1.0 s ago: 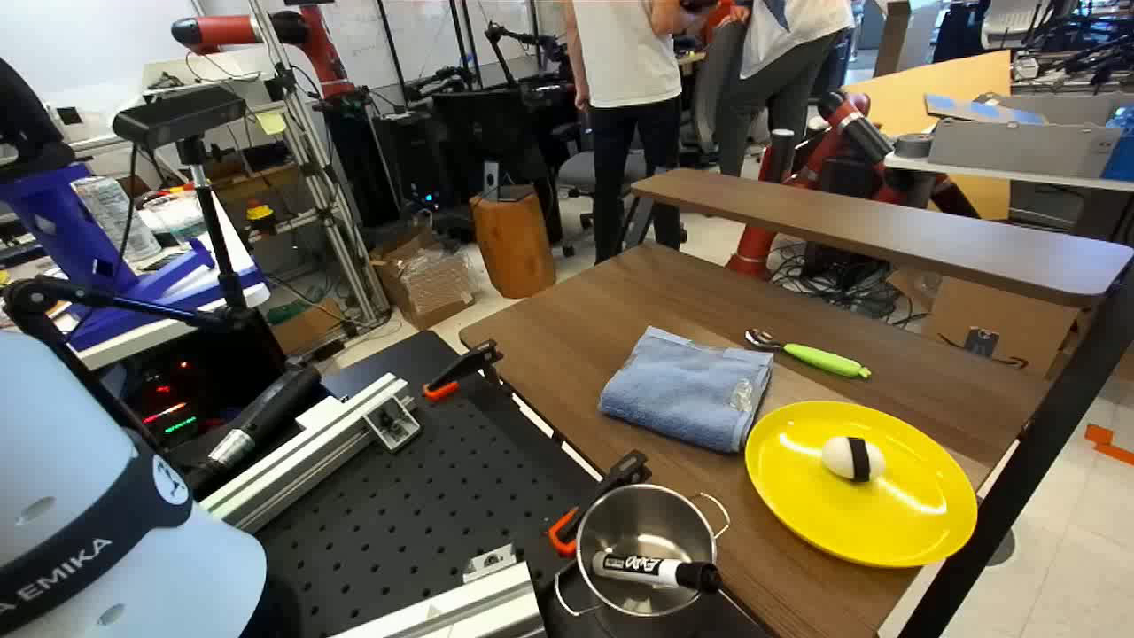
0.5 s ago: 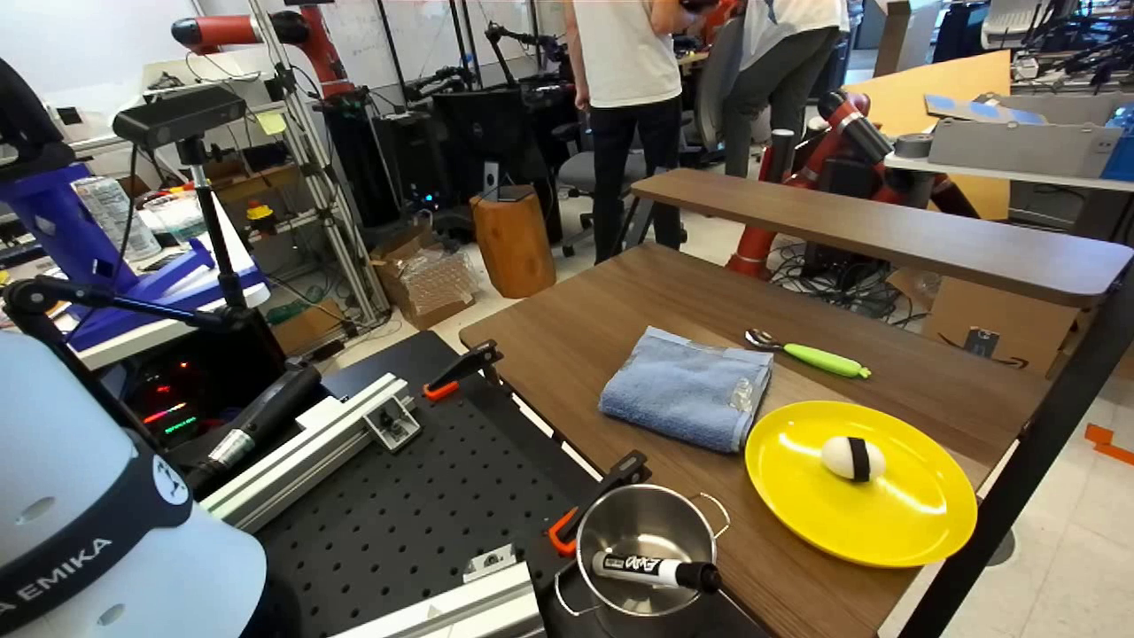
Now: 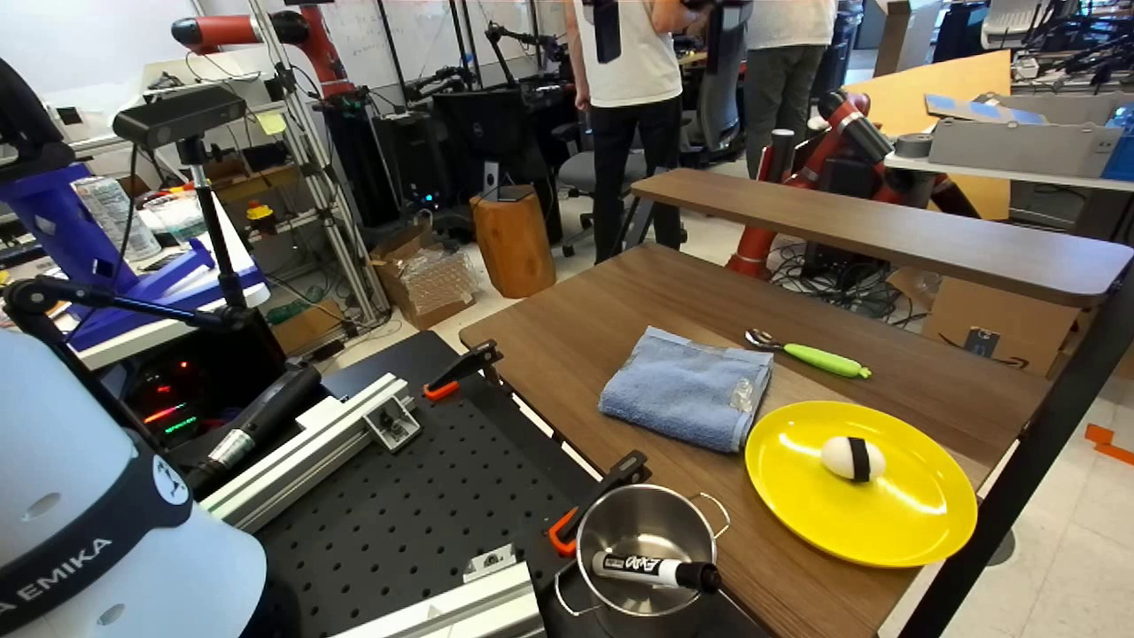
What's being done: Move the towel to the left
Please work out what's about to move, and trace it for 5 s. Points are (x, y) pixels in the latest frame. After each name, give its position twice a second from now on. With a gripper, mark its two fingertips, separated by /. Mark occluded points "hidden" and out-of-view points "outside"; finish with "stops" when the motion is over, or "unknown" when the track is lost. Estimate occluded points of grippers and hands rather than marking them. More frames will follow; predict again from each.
folded blue towel: (686, 388) (686, 388) (686, 388) (686, 388) (686, 388) (689, 384) (694, 385) (699, 395) (703, 406) stops
gripper: (719, 68)/(617, 60) (709, 182)/(631, 153) (703, 272)/(644, 232) (705, 326)/(658, 284) (692, 379)/(656, 334) (698, 386)/(666, 344) (692, 351)/(661, 318) (705, 368)/(674, 334) (706, 369)/(675, 334) (692, 378)/(662, 342) (688, 392)/(658, 354)

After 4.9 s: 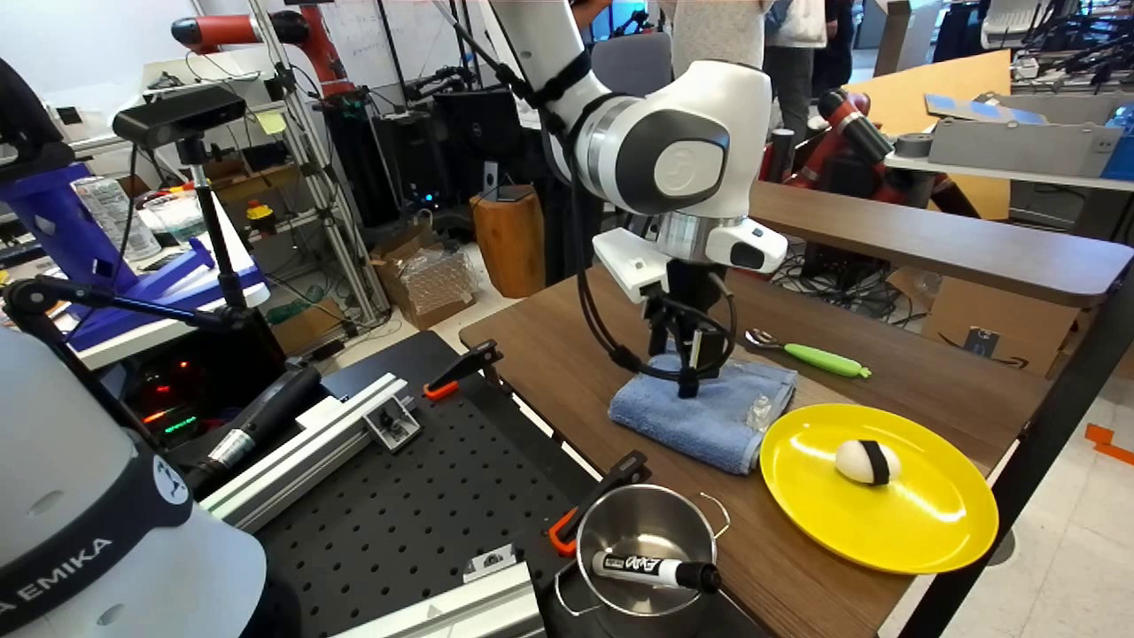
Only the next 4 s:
folded blue towel: (702, 409) (707, 399) (712, 389) (707, 375) (698, 360) (688, 345) (674, 326) (660, 311) (656, 306)
gripper: (687, 395)/(657, 357) (691, 383)/(661, 347) (700, 374)/(667, 341) (686, 340)/(649, 317) (682, 335)/(642, 317) (664, 314)/(623, 304) (655, 295)/(612, 292) (640, 281)/(598, 282) (638, 259)/(594, 262)

